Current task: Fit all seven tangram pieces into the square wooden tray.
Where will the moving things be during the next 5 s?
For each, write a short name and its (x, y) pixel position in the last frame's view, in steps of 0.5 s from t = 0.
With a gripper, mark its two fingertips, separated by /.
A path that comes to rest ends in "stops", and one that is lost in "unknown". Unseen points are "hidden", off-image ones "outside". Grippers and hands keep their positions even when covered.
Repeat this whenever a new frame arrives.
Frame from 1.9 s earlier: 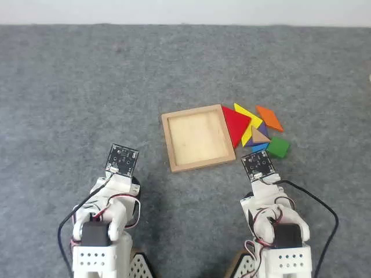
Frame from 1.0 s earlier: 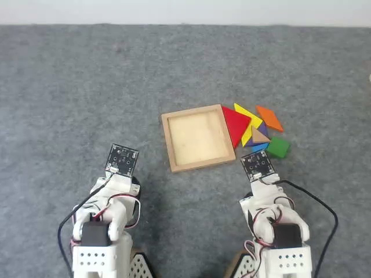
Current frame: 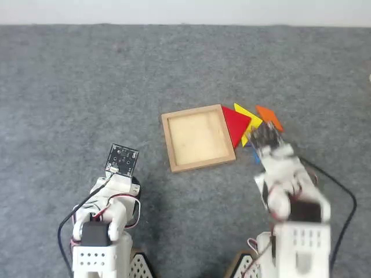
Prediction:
large red triangle: (236, 125) (236, 125) (236, 125) (237, 123) (237, 121) (237, 119) (234, 121) (228, 129) (197, 141) (182, 146) (179, 147)
right gripper: (263, 162)/(268, 160) (247, 141)/(257, 138) (231, 120)/(247, 115) (229, 122)/(249, 117) (228, 122)/(249, 116) (228, 118)/(248, 112) (226, 120)/(245, 114) (220, 127)/(239, 122) (188, 139)/(207, 132) (174, 144)/(192, 137) (171, 145)/(190, 137)

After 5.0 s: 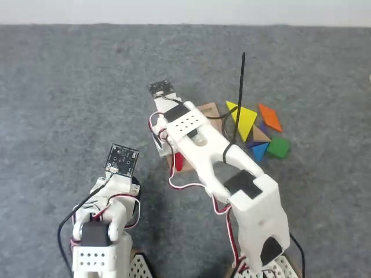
square wooden tray: (193, 138) (193, 139) (190, 141) (190, 141) (190, 141) (191, 142) (200, 152) (204, 156) stops
large red triangle: (179, 147) hidden hidden (176, 141) (176, 141) (177, 141) (186, 150) (190, 153) (189, 153) (186, 154) (185, 155)
right gripper: (171, 145)/(190, 137) (174, 144)/(193, 137) (167, 145)/(188, 135) (166, 137)/(186, 126) (205, 150)/(224, 141) (214, 152)/(230, 145) (222, 165)/(235, 159) (214, 164)/(227, 158) (202, 158)/(212, 153) (201, 157)/(208, 152) (227, 136)/(235, 133)

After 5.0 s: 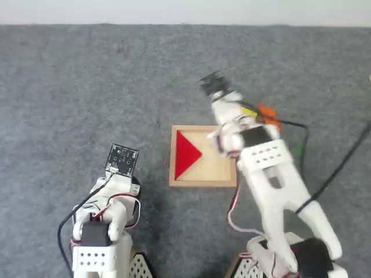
large yellow triangle: (243, 119) hidden hidden hidden hidden (243, 119) (241, 118) (248, 110) (252, 105) hidden hidden
right gripper: (227, 136)/(235, 133) (228, 125)/(240, 121) (227, 119)/(245, 113) (228, 119)/(248, 112) (231, 119)/(251, 112) (233, 120)/(253, 113) (234, 119)/(253, 113) (241, 112)/(259, 108) (245, 106)/(264, 102) (238, 111)/(257, 102) (240, 114)/(259, 104)

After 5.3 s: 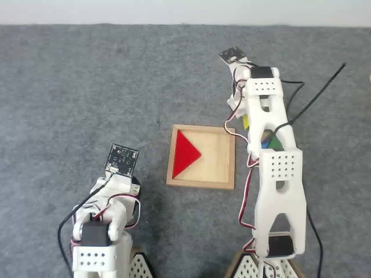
large yellow triangle: (249, 108) (253, 115) (253, 116) (253, 116) (248, 115) (245, 112) (244, 110) (244, 111) stops
orange parallelogram: hidden (275, 124) (275, 124) hidden hidden (279, 118) stops
right gripper: (242, 116)/(260, 106) (246, 121)/(265, 114) (248, 112)/(268, 105) (245, 126)/(264, 119) (241, 126)/(260, 119) (238, 120)/(256, 111) (237, 116)/(255, 105) (236, 115)/(255, 104) (237, 117)/(256, 106) (237, 119)/(256, 108) (236, 120)/(256, 110)

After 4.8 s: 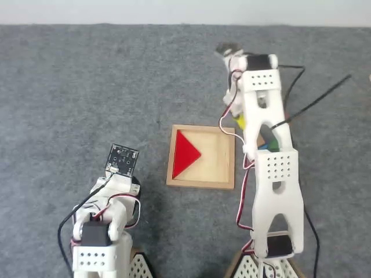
large yellow triangle: (245, 113) (245, 113) (245, 114) (245, 116) (245, 116) (246, 115) (247, 115) (248, 114) (253, 115) stops
right gripper: (237, 119)/(257, 108) (235, 122)/(255, 112) (235, 123)/(255, 113) (236, 121)/(258, 111) (237, 120)/(260, 108) (237, 118)/(259, 107) (238, 116)/(258, 106) (239, 113)/(259, 103) (244, 103)/(265, 96) (247, 109)/(268, 103) (245, 123)/(266, 117)

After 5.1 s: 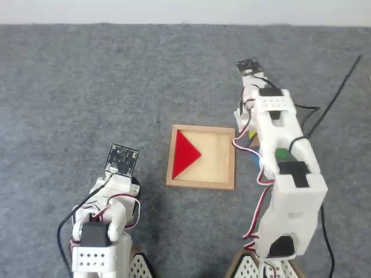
right gripper: (245, 126)/(265, 120) (244, 117)/(265, 110) (246, 116)/(267, 108) (249, 119)/(269, 112) (249, 114)/(269, 107) (246, 114)/(267, 106) (242, 123)/(264, 115) (244, 123)/(266, 116) (246, 123)/(267, 117) (247, 123)/(268, 116) (249, 121)/(268, 114)

